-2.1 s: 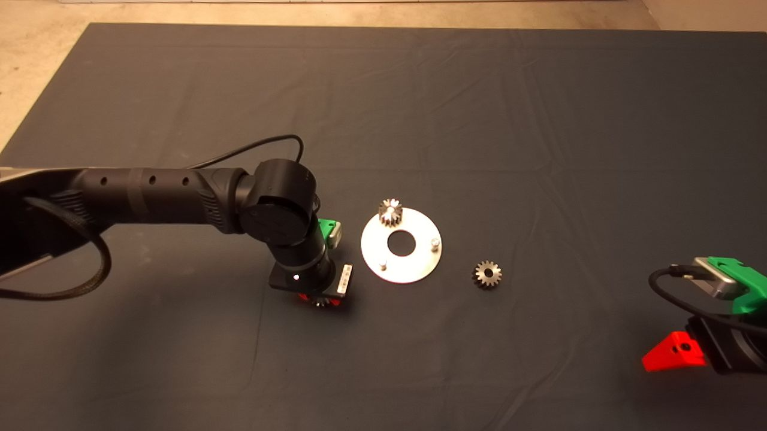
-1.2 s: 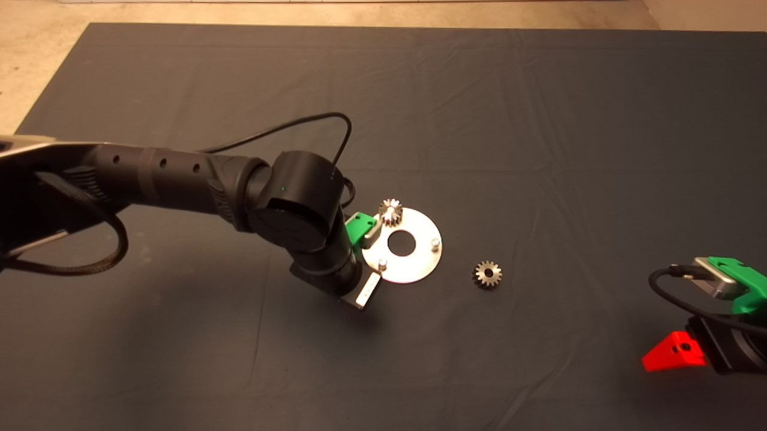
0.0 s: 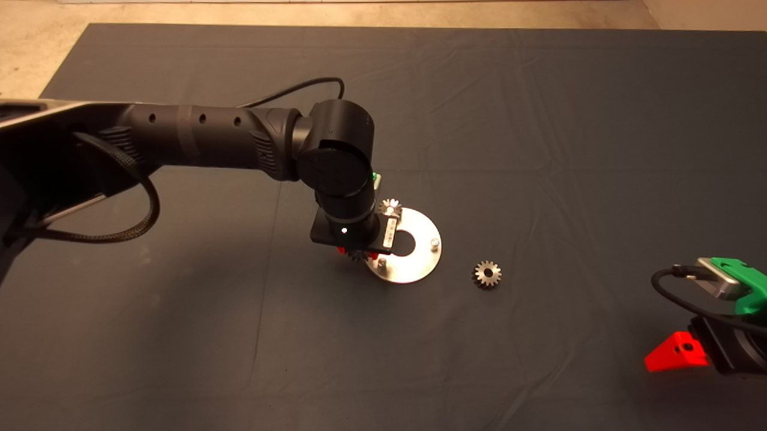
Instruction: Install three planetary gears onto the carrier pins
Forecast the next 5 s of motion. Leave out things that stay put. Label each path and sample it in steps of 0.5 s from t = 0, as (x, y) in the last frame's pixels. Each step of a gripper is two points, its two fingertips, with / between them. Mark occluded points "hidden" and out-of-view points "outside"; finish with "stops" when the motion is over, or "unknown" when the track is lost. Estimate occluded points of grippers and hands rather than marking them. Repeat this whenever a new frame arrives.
small steel gear: (356, 250) (369, 256) (382, 262) (387, 256) (386, 252) (382, 251) (378, 253) (375, 257) (384, 267) stops
robot's left gripper: (353, 248)/(370, 250) (364, 255)/(382, 257) (376, 259)/(394, 261) (383, 253)/(401, 255) (379, 248)/(397, 250) (373, 246)/(390, 247) (372, 250)/(389, 251) (369, 255)/(386, 257) (377, 267)/(395, 269) stops

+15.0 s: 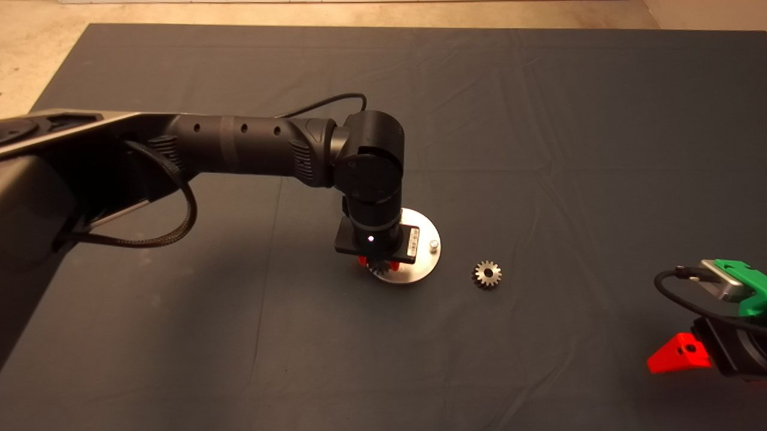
robot's left gripper: (373, 261)/(390, 263) (375, 266)/(392, 268) (376, 268)/(394, 271) (373, 269)/(397, 272) (282, 214)/(314, 215) (208, 292)/(248, 297) (174, 341)/(220, 343) (140, 353)/(189, 348) stops
robot's right gripper: (653, 363)/(733, 371) (653, 363)/(733, 371) (654, 363)/(734, 371) (654, 363)/(734, 371) (654, 363)/(734, 372) (642, 343)/(718, 350) (562, 290)/(622, 287) (510, 266)/(562, 257) (495, 271)/(543, 255) (499, 288)/(537, 258) (499, 288)/(528, 250)

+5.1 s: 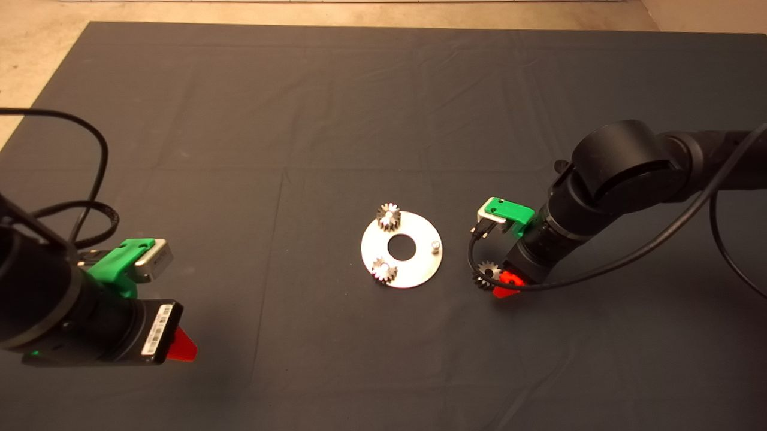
robot's left gripper: (139, 353)/(188, 349) (139, 353)/(187, 349) (138, 353)/(187, 349) (138, 353)/(186, 349) (135, 354)/(184, 349) (135, 354)/(184, 350) (123, 358)/(173, 351) (111, 368)/(163, 360) stops
robot's right gripper: (499, 287)/(527, 249) (491, 288)/(516, 248) (487, 289)/(511, 248) (483, 293)/(505, 250) (481, 301)/(501, 256) (480, 299)/(497, 260) (479, 293)/(496, 258) (481, 288)/(496, 259) (483, 285)/(495, 261) stops

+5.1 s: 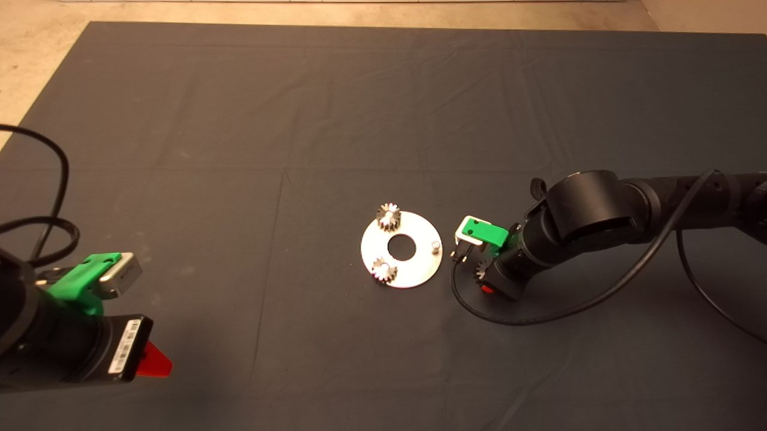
small steel gear: (487, 274) (487, 274) (488, 254) (481, 246) (467, 245) (453, 242) (441, 240) stops
robot's right gripper: (485, 280)/(494, 264) (486, 280)/(494, 264) (486, 263)/(495, 246) (480, 255)/(489, 238) (464, 254)/(474, 237) (446, 256)/(457, 240) (436, 245)/(448, 231) (432, 241)/(445, 227) (433, 241)/(446, 227) (436, 245)/(448, 232) (433, 250)/(446, 236)

